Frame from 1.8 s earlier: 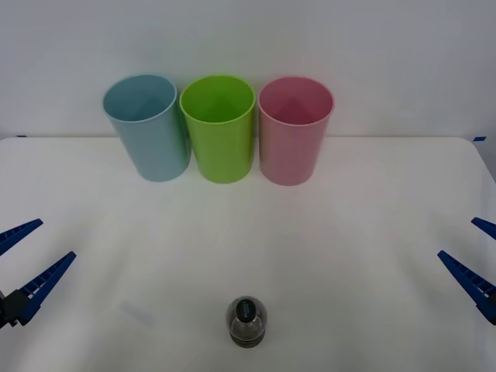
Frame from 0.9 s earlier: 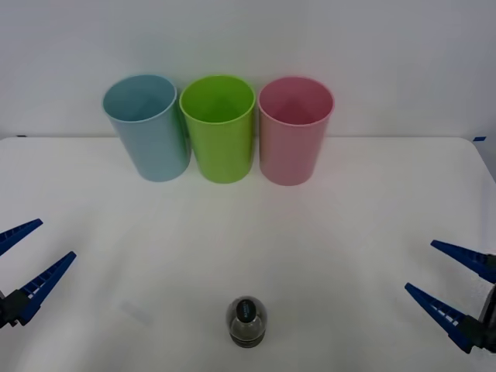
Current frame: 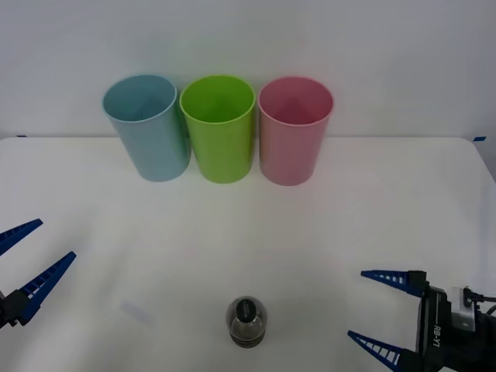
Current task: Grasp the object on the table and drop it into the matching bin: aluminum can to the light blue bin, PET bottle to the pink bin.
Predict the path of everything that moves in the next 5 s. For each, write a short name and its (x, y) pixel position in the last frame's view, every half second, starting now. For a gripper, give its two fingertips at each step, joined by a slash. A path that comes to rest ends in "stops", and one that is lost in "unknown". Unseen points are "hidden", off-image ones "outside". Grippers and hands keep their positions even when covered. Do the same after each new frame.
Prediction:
PET bottle with black cap: (246, 322) (246, 322) (246, 322) (246, 322) (246, 322) (246, 322) (246, 322) (246, 322) (251, 312) (257, 296) (263, 280)
robot's right gripper: (352, 329)/(364, 275) (318, 352)/(326, 292) (292, 356)/(302, 296) (266, 349)/(279, 290) (249, 348)/(264, 290) (237, 349)/(253, 292) (227, 345)/(245, 289) (225, 345)/(244, 289) (231, 327)/(239, 303) (232, 316)/(236, 304) (248, 279)/(252, 268)

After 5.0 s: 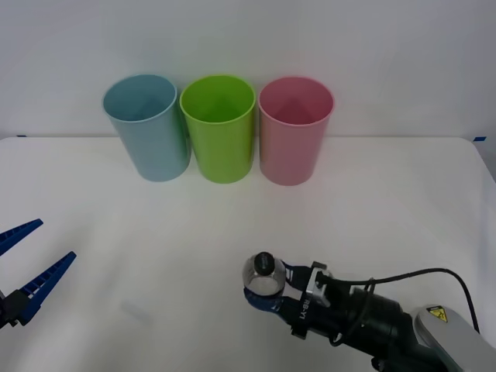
PET bottle with black cap: (263, 280) (295, 236) (323, 192) (326, 147) (329, 102) (327, 65) (309, 56) (296, 49) (293, 73) (287, 146) (285, 145)
robot's right gripper: (248, 279)/(252, 268) (276, 239)/(281, 229) (304, 188)/(311, 179) (322, 133)/(329, 125) (324, 86)/(331, 79) (307, 65)/(314, 59) (284, 53)/(292, 49) (279, 49)/(287, 45) (277, 50)/(289, 44) (269, 55)/(305, 37) (281, 62)/(316, 42)

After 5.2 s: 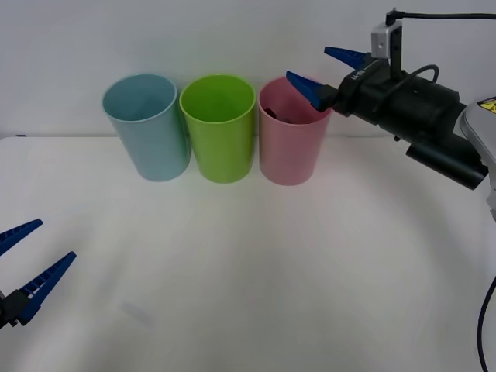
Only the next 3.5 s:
robot's right gripper: (292, 73)/(326, 51) (323, 112)/(357, 84) (347, 174)/(378, 139) (362, 231)/(391, 192) (379, 274)/(406, 227) (393, 314)/(410, 260) (394, 329)/(410, 276) (393, 331)/(410, 282)

